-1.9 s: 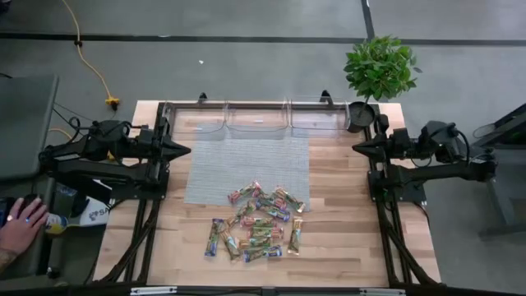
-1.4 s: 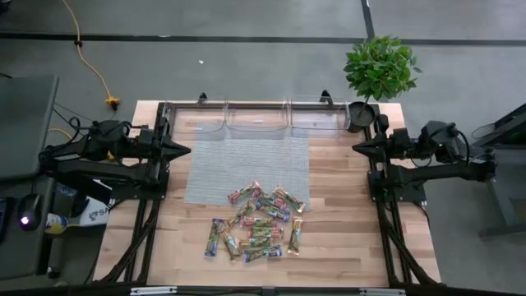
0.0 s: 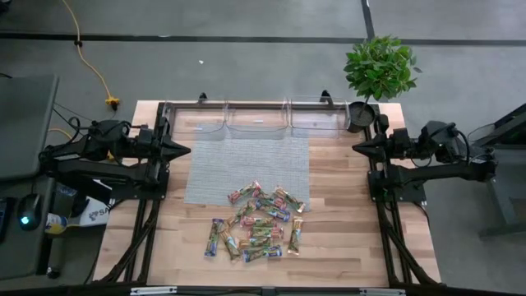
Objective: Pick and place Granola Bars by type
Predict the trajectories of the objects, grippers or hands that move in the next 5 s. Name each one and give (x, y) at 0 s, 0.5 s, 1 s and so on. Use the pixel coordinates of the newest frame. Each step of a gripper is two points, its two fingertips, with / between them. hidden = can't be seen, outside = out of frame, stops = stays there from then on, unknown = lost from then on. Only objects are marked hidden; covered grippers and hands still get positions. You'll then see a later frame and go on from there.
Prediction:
robot's right gripper: (351, 148)/(351, 148) (351, 148)/(351, 148) (352, 148)/(352, 148) (317, 145)/(317, 145) (295, 177)/(300, 166) (288, 196)/(296, 184) (290, 205)/(300, 195) (289, 201)/(297, 190) (289, 205)/(296, 194) (290, 210)/(296, 199) (292, 207)/(296, 201)

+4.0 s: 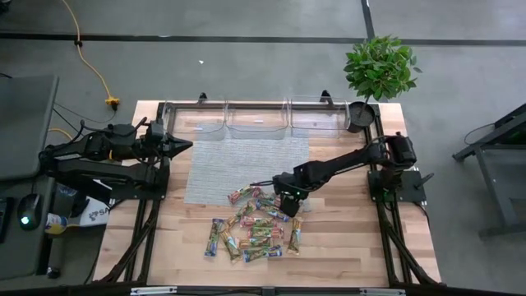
tan granola bar: hidden hidden hidden hidden (290, 123) hidden (305, 121) stops
robot's right gripper: (289, 205)/(296, 194) (290, 210)/(296, 199) (292, 207)/(296, 201) (294, 204)/(296, 200) (286, 165)/(289, 162) (307, 117)/(311, 116) (308, 118)/(312, 117) (306, 120)/(313, 117) (288, 119)/(295, 114) (300, 184)/(307, 180) (297, 230)/(306, 227)

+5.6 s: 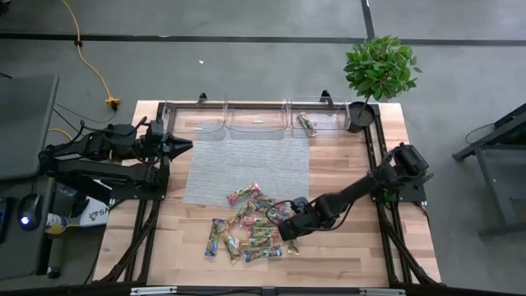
tan granola bar: (295, 235) (295, 235) (297, 234) (298, 226) (301, 193) (308, 144) (312, 117) (313, 123) stops
robot's right gripper: (291, 232)/(301, 229) (291, 233)/(301, 229) (292, 234)/(300, 231) (296, 230)/(299, 228) (297, 182)/(300, 181) (308, 117)/(312, 117) (313, 108)/(317, 107) (299, 105)/(307, 103) (265, 145)/(269, 139) (261, 206)/(264, 196) (255, 220)/(255, 210)

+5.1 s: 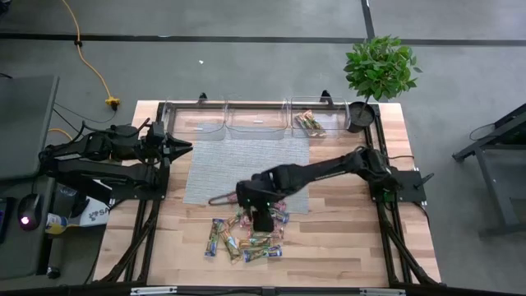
robot's right gripper: (255, 216)/(255, 205) (249, 203)/(250, 192) (240, 198)/(242, 188) (245, 216)/(247, 206) (259, 241)/(259, 231) (260, 250)/(261, 240) (258, 247)/(259, 237) (257, 250)/(258, 240) (257, 252)/(259, 243) (253, 248)/(253, 245) (239, 218)/(239, 215)

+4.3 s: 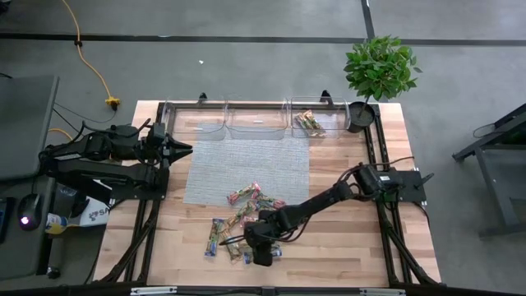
tan granola bar: (256, 243) hidden hidden hidden hidden (312, 119) stops
robot's right gripper: (256, 248)/(257, 244) (244, 239)/(244, 235) (251, 177)/(253, 174) (302, 122)/(304, 120) (316, 119)/(318, 118) (313, 111)/(317, 110) (280, 115)/(284, 112) (253, 177)/(255, 170) (235, 206)/(234, 198) (241, 220)/(237, 211) (248, 214)/(245, 204)

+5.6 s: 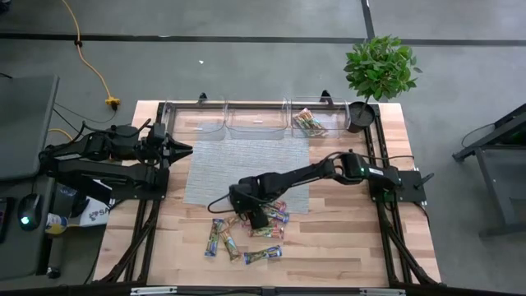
tan granola bar: (241, 215) (240, 210) (236, 174) (277, 104) (305, 117) hidden (310, 121) stops
robot's left gripper: (193, 148)/(193, 152) (193, 148)/(193, 152) (193, 148)/(193, 152) (193, 148)/(193, 151) (193, 148)/(193, 151) (193, 148)/(193, 151) (193, 148)/(193, 151) (193, 148)/(193, 151) (191, 155)/(192, 157) (188, 158)/(189, 161) (183, 158)/(185, 160)
robot's right gripper: (248, 215)/(246, 205) (246, 212)/(245, 207) (244, 177)/(245, 172) (286, 116)/(289, 112) (309, 120)/(312, 117) (312, 121)/(316, 119) (298, 118)/(305, 114) (248, 157)/(250, 150) (255, 175)/(258, 168) (303, 148)/(303, 148) (344, 140)/(344, 140)

